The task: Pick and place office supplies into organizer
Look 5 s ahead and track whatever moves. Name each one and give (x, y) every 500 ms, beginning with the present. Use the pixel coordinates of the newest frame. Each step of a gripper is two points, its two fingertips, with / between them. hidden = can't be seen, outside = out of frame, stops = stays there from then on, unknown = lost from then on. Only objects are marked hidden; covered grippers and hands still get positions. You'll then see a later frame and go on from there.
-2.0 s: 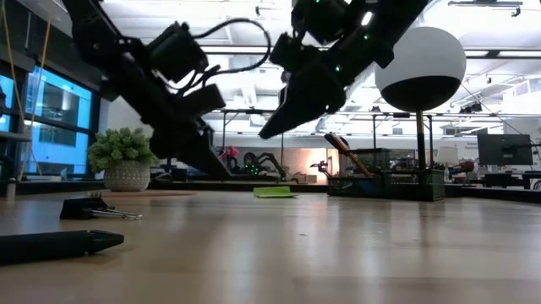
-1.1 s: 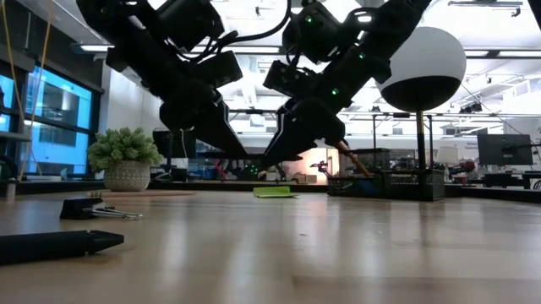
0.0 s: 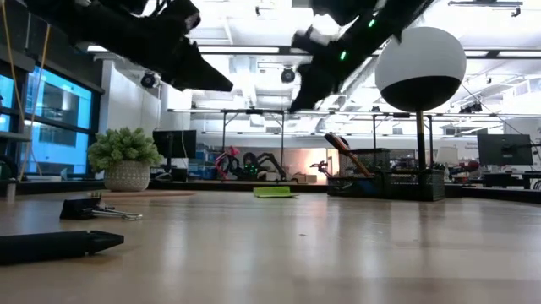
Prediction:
black pen: (291, 111) (355, 102) (368, 125) (376, 150) (371, 155) (369, 158) (369, 160) (372, 157) (376, 151) (380, 144) hidden
black mesh desk organizer: (385, 178) (385, 178) (385, 178) (385, 178) (385, 178) (388, 178) (393, 179) (395, 179) stops
robot's left gripper: (231, 88)/(232, 87) (236, 75)/(236, 75) (237, 73)/(237, 73) (236, 75)/(236, 75) (235, 77)/(235, 77) (235, 78)/(235, 78) (234, 80)/(234, 80) (234, 81)/(234, 81) (233, 82)/(233, 82) (233, 82)/(233, 82) (237, 86)/(237, 86)
robot's right gripper: (288, 114)/(289, 114) (351, 107)/(353, 107) (363, 120)/(365, 121) (365, 125)/(365, 126) (368, 140)/(369, 140) (372, 151)/(372, 151) (377, 147)/(378, 147) (384, 153)/(388, 154) (382, 145)/(383, 145) (376, 134)/(377, 134) (370, 87)/(370, 87)

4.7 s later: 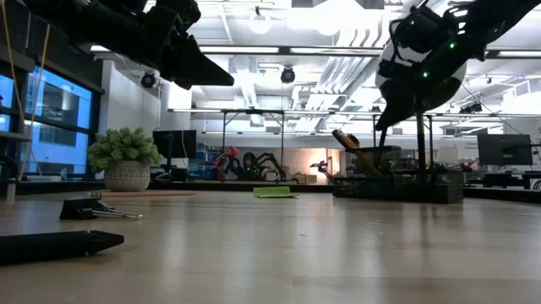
black pen: (382, 142) hidden hidden hidden hidden hidden hidden hidden hidden (398, 209) (398, 209)
robot's left gripper: (233, 82)/(233, 82) (258, 67)/(258, 67) (294, 46)/(293, 38) (313, 4)/outside (313, 2)/outside outside outside outside outside (302, 3)/(302, 3) (303, 103)/(303, 103)
robot's right gripper: (374, 128)/(375, 128) (368, 47)/(368, 48) outside outside outside outside outside (301, 5)/(302, 4) (284, 50)/(285, 49) (312, 96)/(313, 96) (394, 147)/(389, 151)

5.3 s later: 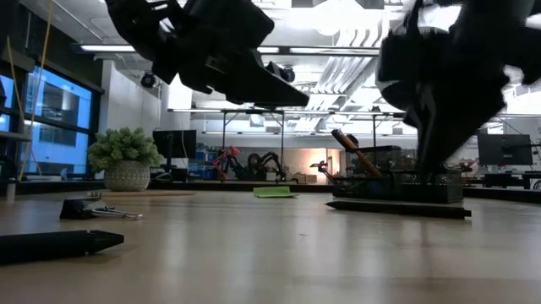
black pen: (398, 209) (403, 209) (407, 209) (409, 209) (409, 209) (402, 210) (388, 175) (374, 140) (360, 105) (359, 106) (371, 88)
robot's left gripper: (307, 102)/(303, 101) (311, 99)/(302, 96) (311, 90)/(300, 85) (311, 98)/(303, 94) (309, 105)/(303, 102) (300, 124)/(296, 123) (309, 107)/(304, 105) (324, 80)/(319, 78) (339, 108)/(338, 114) (349, 119)/(350, 121) (352, 120)/(352, 120)
robot's right gripper: (424, 175)/(418, 178) (478, 218)/(469, 216) (520, 228)/(489, 219) (467, 186)/(455, 179) (480, 218)/(471, 211) (475, 240)/(473, 238) (477, 187)/(475, 187) (440, 121)/(439, 122) (424, 101)/(424, 102) (422, 101)/(422, 102) (429, 95)/(424, 100)

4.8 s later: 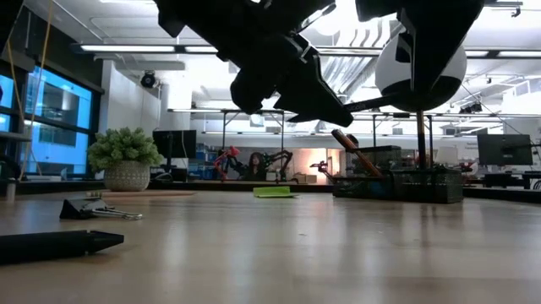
black pen: (358, 106) (390, 61) hidden hidden hidden hidden (380, 12) (366, 37) (366, 77) (370, 117) (374, 146)
robot's left gripper: (349, 120)/(349, 121) (375, 86)/(375, 85) (342, 2)/(341, 1) outside outside outside (346, 84)/(344, 76) (309, 107)/(309, 105) (283, 119)/(283, 118) (279, 123)/(279, 123) (278, 121)/(278, 121)
robot's right gripper: (420, 101)/(420, 102) (449, 16)/(435, 38) outside outside outside outside (364, 3)/(364, 3) (357, 38)/(358, 38) (344, 70)/(346, 70) (352, 111)/(353, 111) (362, 136)/(364, 136)

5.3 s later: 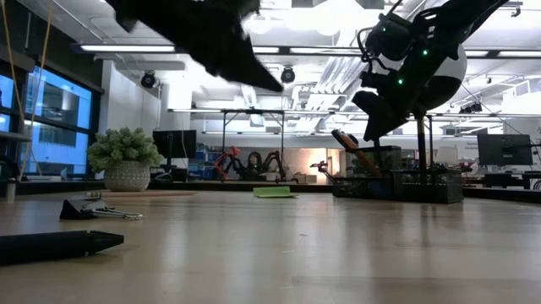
black pen: (377, 152) (365, 160) stops
robot's left gripper: (282, 90)/(282, 90) (274, 86)/(274, 86) (247, 114)/(247, 114) (163, 122)/(163, 122) (144, 57)/(140, 51) (140, 124)/(116, 118) (113, 174)/(78, 187) (120, 181)/(69, 198) (113, 198)/(66, 209) (121, 207)/(79, 219) (122, 207)/(90, 216)
robot's right gripper: (364, 140)/(369, 140) (355, 134)/(368, 134) (325, 99)/(327, 104) (280, 119)/(281, 120) (256, 40)/(256, 46) (273, 56)/(266, 59) (260, 77)/(259, 74) (263, 78)/(260, 79) (271, 84)/(267, 85) (270, 84)/(267, 85) (273, 89)/(269, 90)

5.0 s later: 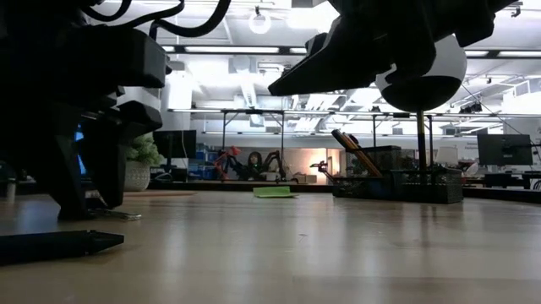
black binder clip: (94, 210) (103, 209) (103, 210) (103, 210) (103, 210) (103, 210) (128, 210) (128, 210) (114, 210) (100, 210) (91, 210)
robot's left gripper: (122, 207)/(90, 216) (104, 211)/(103, 212) (111, 197)/(88, 200) (133, 188)/(80, 202) (128, 194)/(68, 207) (140, 193)/(93, 205) (133, 213)/(80, 227) (156, 197)/(112, 208) (178, 185)/(171, 185) (157, 205)/(161, 205) (149, 214)/(141, 219)
robot's right gripper: (273, 89)/(269, 90) (283, 108)/(279, 109) (286, 112)/(281, 112) (286, 112)/(281, 112) (287, 111)/(281, 112) (286, 111)/(281, 112) (286, 111)/(281, 112) (286, 111)/(281, 112) (293, 116)/(287, 118) stops

